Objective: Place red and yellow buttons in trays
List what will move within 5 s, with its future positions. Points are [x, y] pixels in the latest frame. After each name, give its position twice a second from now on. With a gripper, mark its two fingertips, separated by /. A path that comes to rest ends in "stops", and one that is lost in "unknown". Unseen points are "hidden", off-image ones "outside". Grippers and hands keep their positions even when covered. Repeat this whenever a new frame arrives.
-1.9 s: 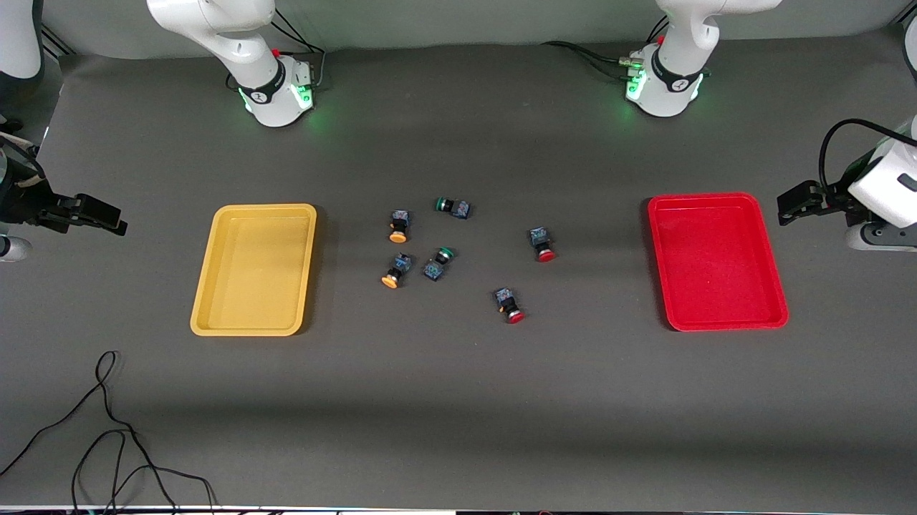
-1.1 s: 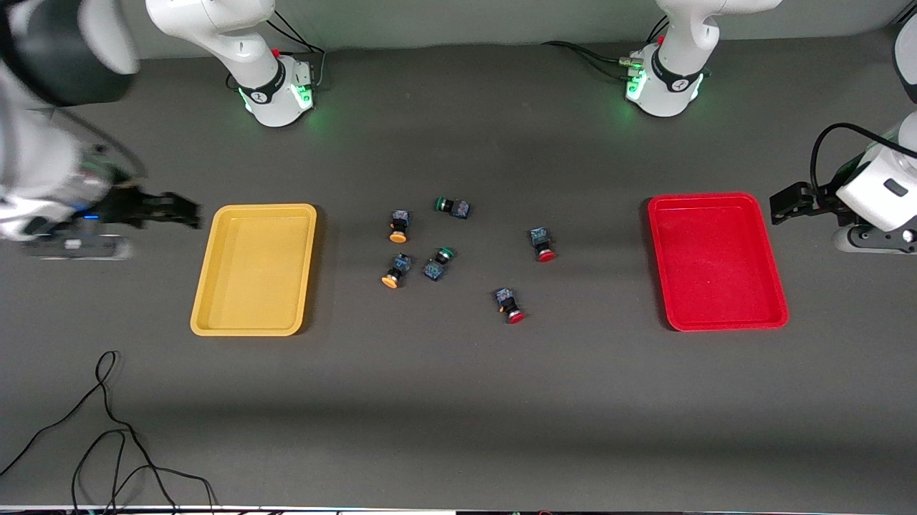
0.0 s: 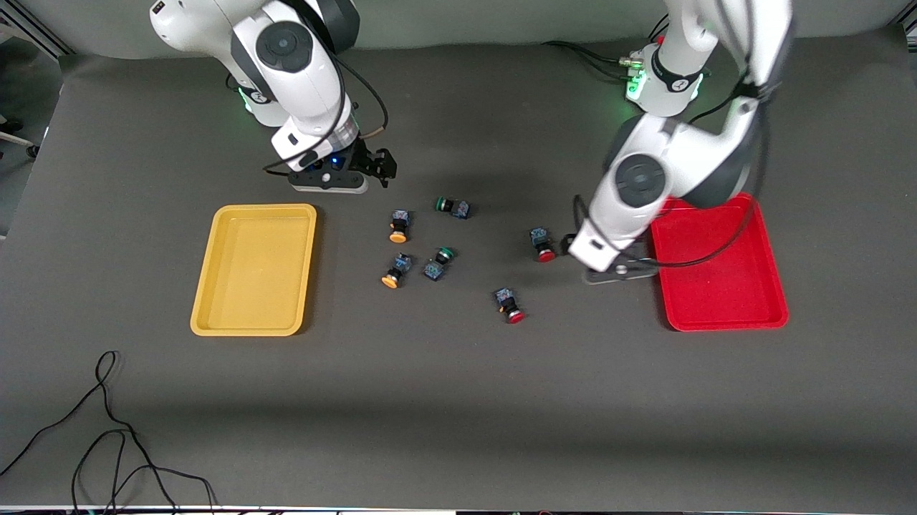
yellow push button: [400, 226] [400, 226] [400, 226] [401, 223] hidden hidden [189, 260] [207, 259] [228, 261] [235, 263] [235, 263]
red push button: [542, 245] hidden hidden [546, 246] [546, 246] [546, 246] [546, 246] hidden hidden hidden [706, 237]
robot's left gripper: [573, 254]/[615, 247] [536, 259]/[570, 252] [530, 253]/[555, 247] [558, 252]/[567, 249] [666, 251]/[667, 251] [673, 253]/[690, 252] [574, 255]/[612, 246] [531, 252]/[553, 246] [539, 253]/[555, 248] [651, 250]/[671, 247] [702, 242]/[721, 242]
robot's right gripper: [342, 183]/[385, 185] [371, 208]/[409, 208] [378, 228]/[413, 228] [387, 232]/[408, 232] [392, 223]/[406, 224] [343, 224]/[359, 224] [207, 264]/[222, 261] [209, 262]/[222, 261] [225, 271]/[242, 268] [209, 283]/[246, 276] [252, 269]/[296, 268]

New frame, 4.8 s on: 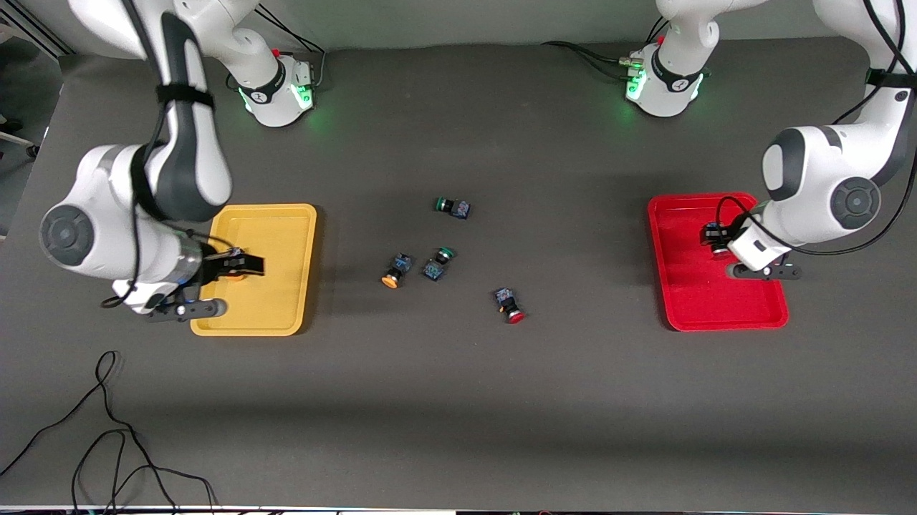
yellow push button: [396, 270] [396, 270] [397, 272] [399, 274] [396, 274] [360, 266] [269, 256] [240, 260] [266, 261] stops
red push button: [714, 236] [694, 239] hidden hidden hidden [692, 243] stops
red push button: [509, 305] [509, 305] [509, 305] [509, 305] [509, 305] [509, 305] [510, 304] [577, 291] [685, 273] [731, 273] [735, 278]
robot's left gripper: [704, 242]/[723, 242] [687, 242]/[704, 242] [680, 251]/[719, 251] [619, 287]/[663, 277] [518, 310]/[553, 293] [499, 314]/[531, 297] [504, 313]/[520, 305] [563, 304]/[578, 297] [694, 284]/[711, 283] [736, 279]/[752, 282] [735, 271]/[776, 277]
robot's right gripper: [219, 276]/[262, 271] [333, 261]/[376, 261] [382, 275]/[417, 284] [383, 274]/[414, 288] [395, 279]/[406, 284] [356, 267]/[370, 271] [258, 268]/[274, 265] [227, 271]/[240, 267] [264, 270]/[276, 266] [250, 280]/[282, 271] [203, 274]/[245, 264]

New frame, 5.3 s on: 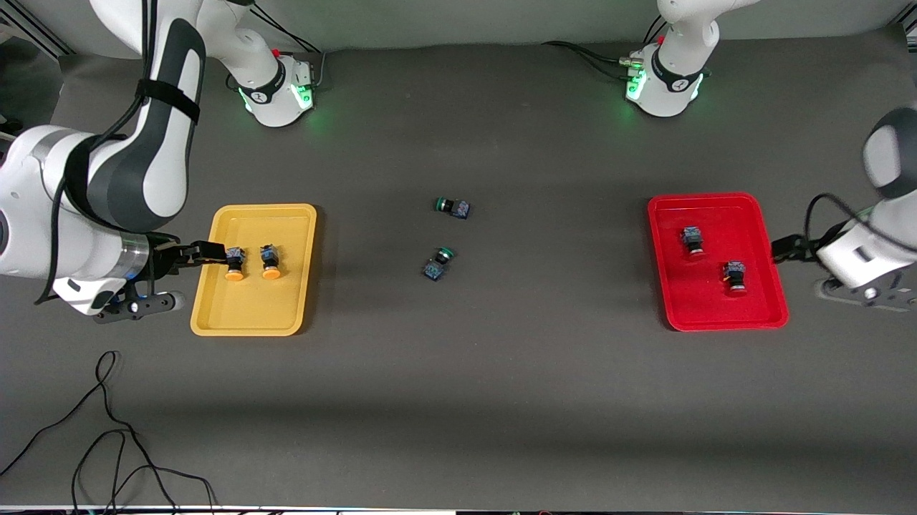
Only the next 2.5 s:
robot's left gripper: [777, 260]/[829, 267] [798, 250]/[862, 252] [788, 245]/[853, 245] [796, 220]/[859, 218] [798, 212]/[862, 209] [805, 209]/[868, 205]
robot's right gripper: [178, 268]/[223, 259] [158, 259]/[209, 254] [99, 242]/[149, 237] [89, 226]/[139, 223] [85, 232]/[136, 230] [77, 231]/[130, 230]

